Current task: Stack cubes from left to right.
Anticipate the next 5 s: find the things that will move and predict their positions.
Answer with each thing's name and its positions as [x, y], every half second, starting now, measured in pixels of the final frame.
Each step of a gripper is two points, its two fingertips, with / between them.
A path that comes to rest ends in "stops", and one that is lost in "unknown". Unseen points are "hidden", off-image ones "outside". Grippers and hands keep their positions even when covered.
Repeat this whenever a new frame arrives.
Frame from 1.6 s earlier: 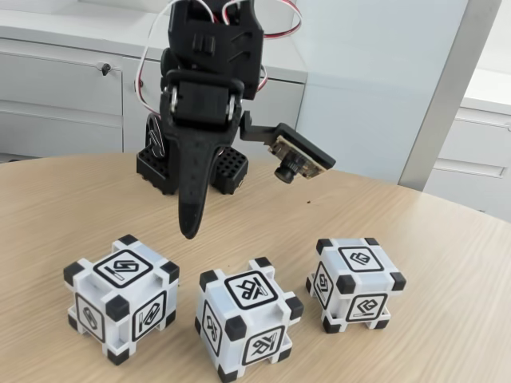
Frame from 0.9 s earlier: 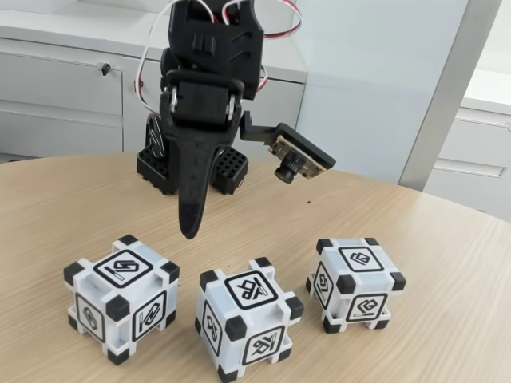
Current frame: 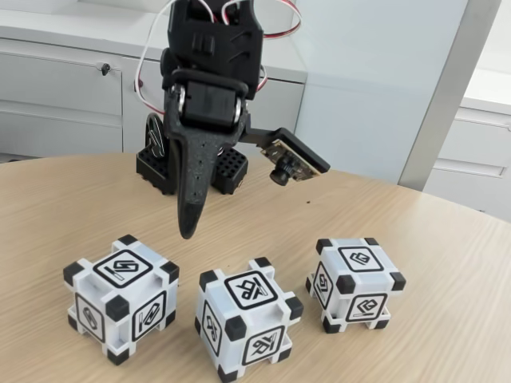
white cube with heart-like symbol: [354, 284] [354, 284] [354, 284] [354, 284] [354, 284] [354, 284] [352, 283] [351, 283] [349, 280] [347, 275] [362, 259]
black robot gripper: [186, 238]/[188, 232] [238, 144]/[232, 172] [290, 51]/[276, 113] [316, 145]/[290, 163] [351, 246]/[305, 218] [434, 230]/[375, 203] [404, 265]/[356, 222] [373, 299]/[337, 242] [363, 311]/[328, 253] [351, 314]/[321, 264] [367, 293]/[332, 244]

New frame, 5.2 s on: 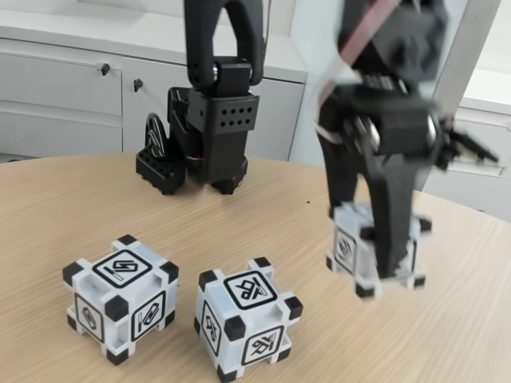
white cube with heart-like symbol: [377, 247] [311, 170] [209, 168] [128, 170] [124, 189] [115, 204] [113, 231] [105, 239] stops
black robot gripper: [386, 278]/[342, 227] [305, 188]/[279, 160] [187, 182]/[193, 156] [94, 183]/[126, 158] [90, 203]/[124, 176] [78, 220]/[116, 189] [86, 244]/[122, 206] [73, 218]/[119, 195] [212, 183]/[196, 184] [308, 205]/[244, 201] [307, 262]/[237, 232]

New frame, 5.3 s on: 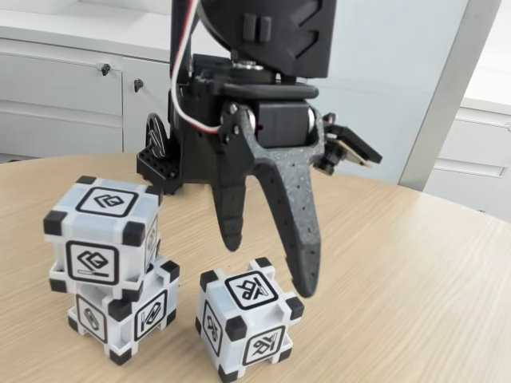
white cube with scissors-like symbol: [247, 318] [248, 318] [248, 317] [246, 313] [244, 310] [244, 291] [245, 244] [265, 189] [223, 154] [181, 119] [139, 139]
black robot gripper: [307, 296]/[232, 251] [294, 328]/[226, 265] [281, 352]/[221, 277] [271, 347]/[225, 275] [266, 342]/[225, 273] [263, 323]/[228, 258] [257, 277]/[232, 219] [279, 212]/[252, 170] [228, 169]/[217, 136] [178, 126]/[182, 101] [133, 157]/[148, 128]

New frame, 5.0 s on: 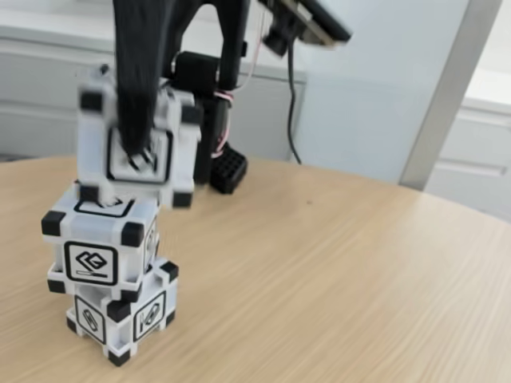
white cube with scissors-like symbol: [139, 139] [151, 158] [128, 156] [113, 154] [111, 164] stops
black robot gripper: [133, 157]/[148, 128] [146, 178]/[156, 144] [122, 176]/[137, 142] [105, 172]/[125, 140] [96, 172]/[125, 139] [113, 148]/[137, 123] [196, 92]/[201, 86] [295, 56]/[288, 62] [367, 53]/[360, 58] outside [339, 97]/[336, 103]

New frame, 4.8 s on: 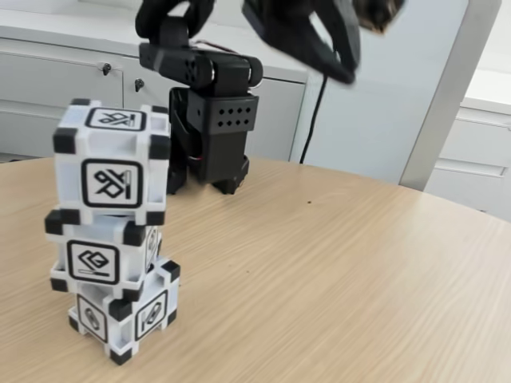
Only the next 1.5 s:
black robot gripper: [354, 75]/[350, 83] [318, 129]/[315, 132] [282, 184]/[279, 182] [246, 238]/[244, 231]

